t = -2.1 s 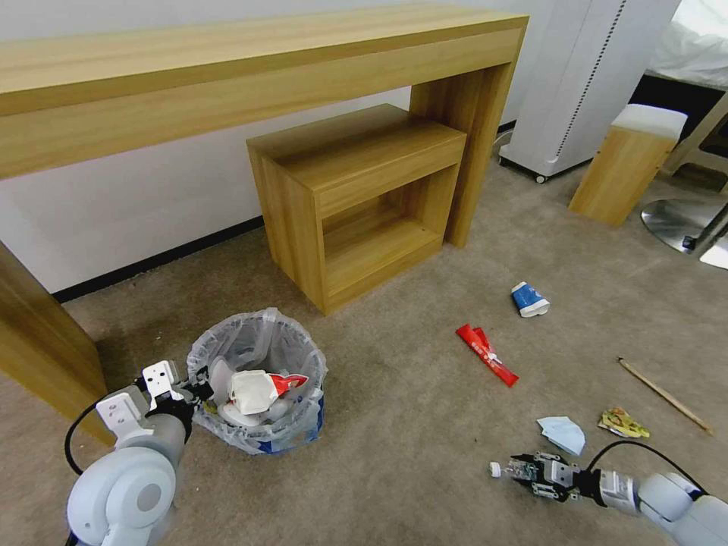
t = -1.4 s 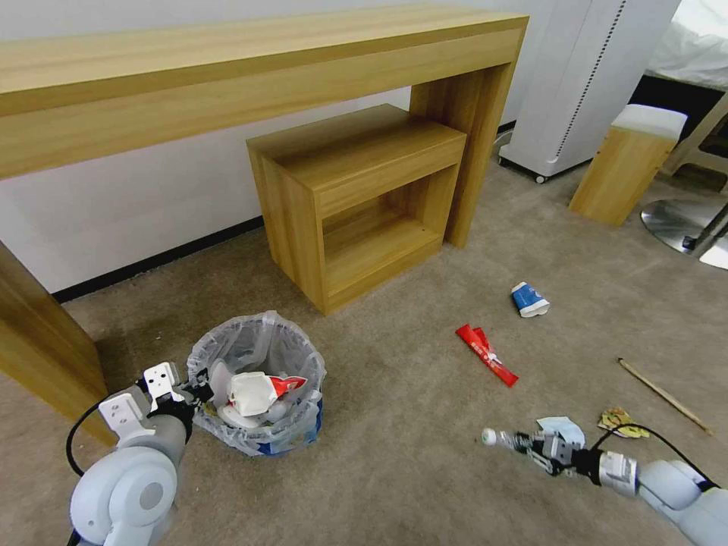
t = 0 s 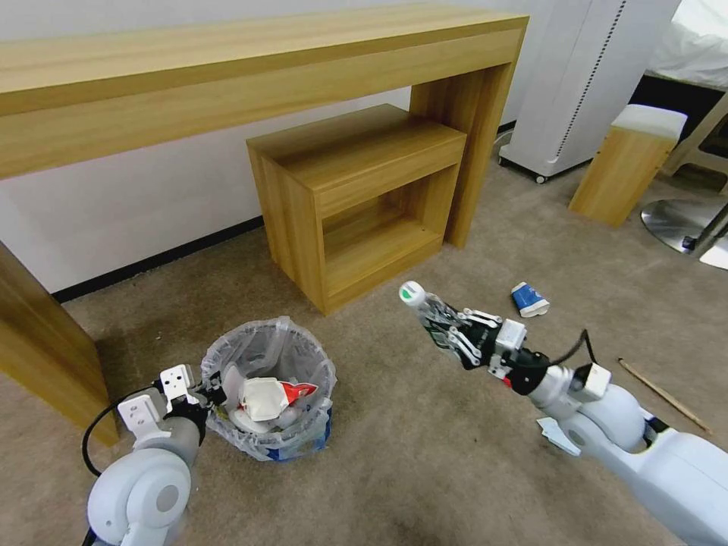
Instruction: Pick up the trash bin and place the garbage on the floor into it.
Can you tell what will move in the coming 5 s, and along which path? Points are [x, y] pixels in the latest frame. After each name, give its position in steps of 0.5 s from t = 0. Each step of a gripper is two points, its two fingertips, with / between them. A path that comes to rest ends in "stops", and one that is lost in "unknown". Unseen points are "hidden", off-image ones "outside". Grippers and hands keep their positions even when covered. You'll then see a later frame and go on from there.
trash bin with plastic liner: [268, 389] [273, 390] [278, 390] [277, 387] [276, 385] [276, 384] [278, 382] stops
clear plastic bottle with green label: [432, 316] [366, 314] [300, 312] [272, 329] [263, 339] [255, 346] [249, 351] [248, 358] [249, 362] [255, 363] [259, 366]
robot's left gripper: [217, 375]/[217, 374] [223, 377]/[223, 377] [228, 375]/[228, 375] [228, 372]/[228, 372] [225, 370]/[226, 370] [227, 370]/[227, 370] [228, 367]/[229, 367] stops
robot's right gripper: [434, 310]/[431, 315] [339, 275]/[336, 280] [285, 295]/[282, 300] [262, 322]/[260, 328] [252, 335]/[249, 340] [244, 337]/[241, 342] [238, 341]/[235, 346] [247, 332]/[235, 355] [265, 319]/[240, 373] [271, 318]/[247, 368] [274, 324]/[252, 374]

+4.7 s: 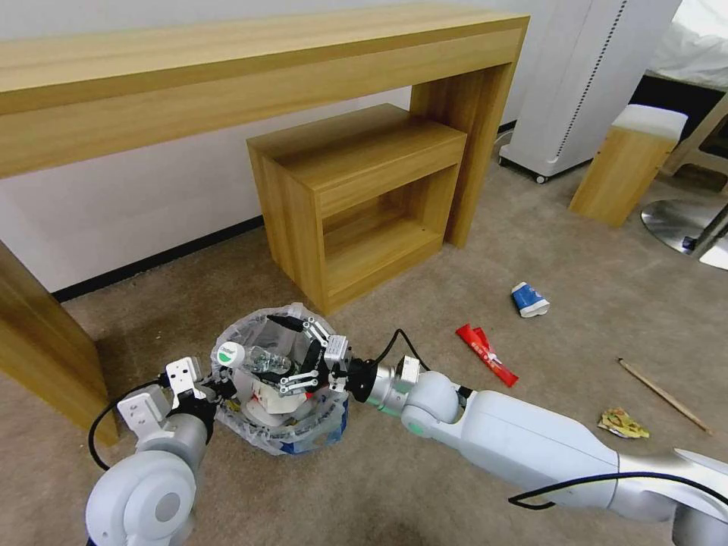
trash bin with plastic liner: [280, 379] [280, 379] [280, 378] [279, 377] [277, 376] [275, 377] [274, 378] [271, 381] [269, 385] [267, 391] [266, 396]
clear plastic bottle with green label: [258, 363] [260, 369] [259, 362] [284, 404] [324, 472] [336, 462] [344, 440] [347, 432] stops
robot's left gripper: [229, 365]/[229, 364] [229, 365]/[230, 364] [227, 363]/[227, 363] [227, 362]/[228, 362] [225, 361]/[225, 361] [226, 364]/[227, 364] [221, 366]/[222, 366] [220, 368]/[220, 368] [215, 371]/[216, 370] [214, 373]/[214, 373] [212, 377]/[212, 377]
robot's right gripper: [271, 320]/[249, 368] [277, 328]/[255, 377] [282, 327]/[262, 373] [283, 324]/[266, 360] [286, 326]/[271, 357] [287, 325]/[275, 351] [302, 312]/[289, 336] [343, 287]/[328, 310] [369, 278]/[352, 298] [430, 285]/[408, 305] [472, 282]/[445, 300]

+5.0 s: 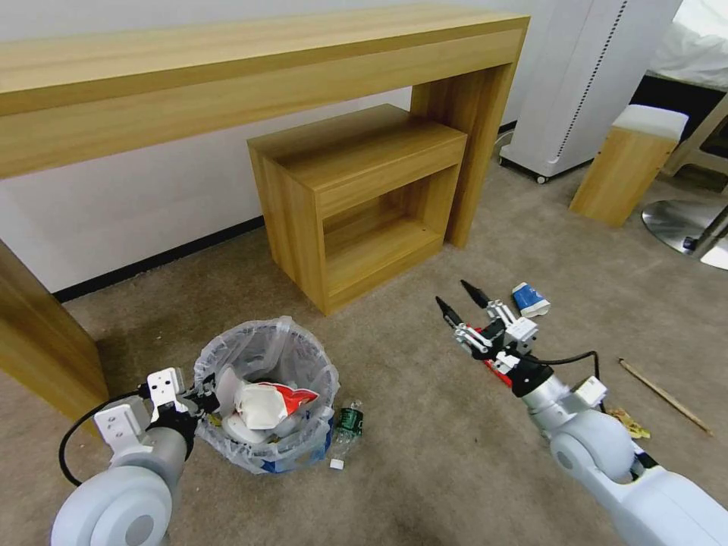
trash bin with plastic liner: [266, 396] [267, 404] [271, 399] [270, 401] [271, 402] [272, 405] [272, 408] [269, 411] stops
robot's left gripper: [212, 377]/[212, 377] [212, 382]/[213, 382] [217, 379]/[218, 379] [215, 380]/[215, 380] [219, 382]/[219, 382] [220, 387]/[220, 387] [219, 390]/[220, 390] [218, 395]/[218, 395] [216, 400]/[216, 400] [212, 400]/[213, 400] [210, 400]/[210, 399]
robot's right gripper: [468, 284]/[441, 301] [531, 289]/[492, 304] [559, 323]/[515, 327] [530, 350]/[495, 341] [514, 385]/[483, 375] [506, 404]/[474, 395] [488, 418]/[457, 409] [445, 418]/[419, 409] [413, 414]/[391, 404] [416, 414]/[398, 404] [441, 403]/[412, 404]

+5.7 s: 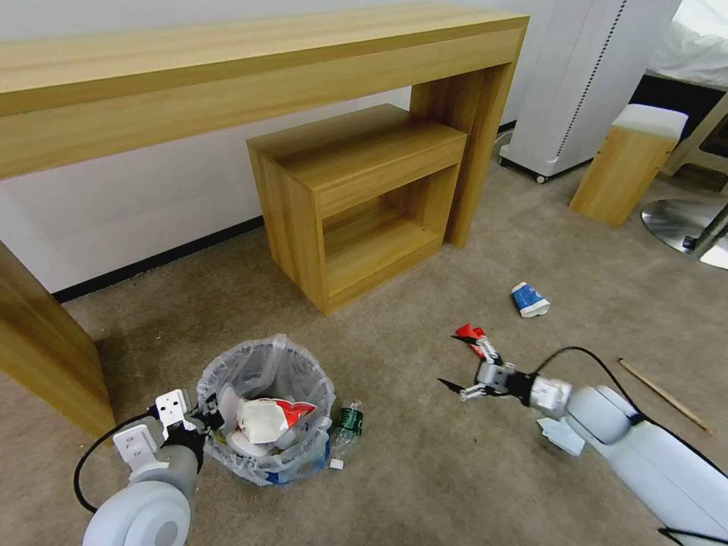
trash bin with plastic liner: [266, 411] [264, 405] [261, 400] [260, 395] [260, 389] [262, 385] [263, 382] [265, 379] [264, 379] [257, 383] [254, 389]
clear plastic bottle with green label: [347, 432] [347, 432] [347, 432] [347, 432] [347, 432] [345, 433] [343, 434] [340, 435] [345, 416] [359, 380] [380, 341]
robot's left gripper: [214, 397]/[214, 397] [210, 393]/[210, 392] [210, 390]/[210, 389] [212, 383]/[212, 383] [210, 379]/[210, 378] [210, 377]/[211, 376] [214, 372]/[214, 372] [213, 370]/[213, 370] [214, 370]/[214, 370] [205, 373]/[206, 373] [206, 382]/[206, 382]
robot's right gripper: [453, 338]/[439, 380] [400, 358]/[400, 403] [398, 387]/[407, 431] [377, 386]/[383, 423] [363, 410]/[371, 446] [349, 414]/[357, 449] [345, 418]/[352, 453] [340, 426]/[344, 449] [344, 430]/[344, 431] [345, 390]/[345, 391] [385, 350]/[385, 350]

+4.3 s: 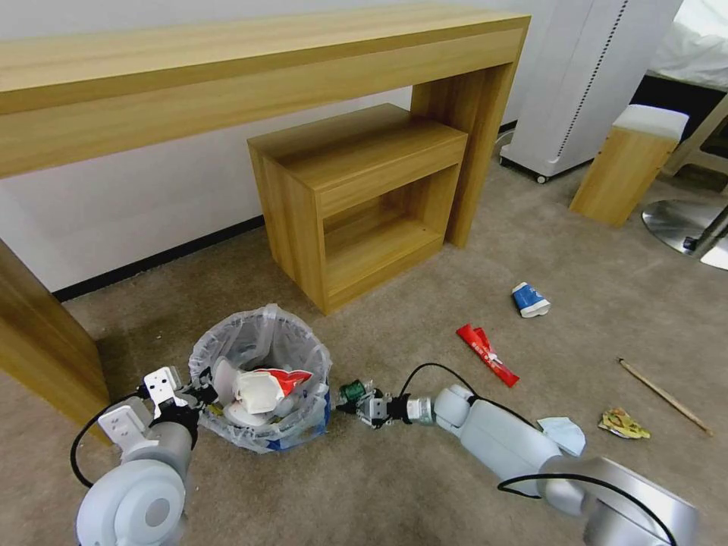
trash bin with plastic liner: [260, 380] [253, 388] [257, 390] [262, 389] [265, 386] [265, 387] [260, 391] [253, 391] [245, 387] [248, 389] [251, 391]
clear plastic bottle with green label: [342, 395] [384, 357] [374, 316] [322, 322] [279, 337] [257, 357] [249, 367] [242, 368] [235, 366] [238, 367] [241, 368]
robot's left gripper: [207, 371]/[208, 371] [202, 380]/[202, 380] [208, 383]/[209, 383] [212, 382]/[212, 382] [218, 376]/[219, 376] [214, 376]/[214, 376] [209, 383]/[209, 383] [199, 387]/[199, 387] [193, 382]/[193, 382] [205, 383]/[206, 383] [198, 382]/[199, 382]
robot's right gripper: [339, 406]/[339, 406] [380, 367]/[380, 367] [372, 332]/[372, 332] [309, 331]/[309, 331] [276, 348]/[276, 348] [256, 354]/[256, 354] [365, 276]/[346, 295] [512, 315]/[469, 331] [559, 384]/[516, 408] [541, 371]/[494, 385] [527, 330]/[478, 339]

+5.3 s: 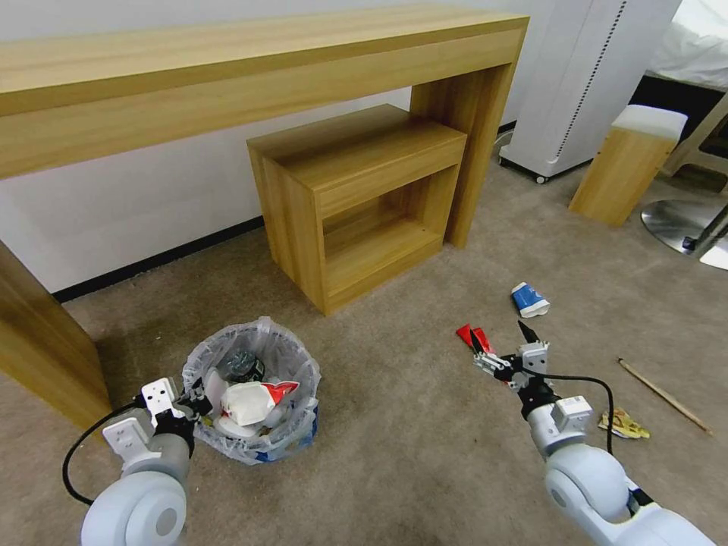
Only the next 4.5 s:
trash bin with plastic liner: [251, 391] [250, 390] [250, 392] [254, 394] [256, 397] [258, 399] [263, 399] [272, 409] [273, 413] [275, 416]
clear plastic bottle with green label: [240, 366] [240, 365] [239, 367] [243, 369] [245, 371] [248, 372] [254, 370] [264, 379] stops
robot's left gripper: [199, 381]/[199, 381] [199, 379]/[200, 379] [199, 381]/[199, 381] [203, 384]/[204, 384] [204, 385]/[205, 385] [205, 387]/[205, 387] [210, 386]/[211, 385] [217, 391]/[217, 391] [219, 395]/[219, 395] [219, 397]/[219, 397]
robot's right gripper: [519, 323]/[471, 332] [518, 317]/[470, 325] [518, 312]/[470, 319] [521, 310]/[473, 317] [525, 305]/[477, 311] [527, 308]/[481, 314] [526, 306]/[481, 313] [528, 310]/[484, 317] [538, 313]/[487, 320] [552, 308]/[497, 315]

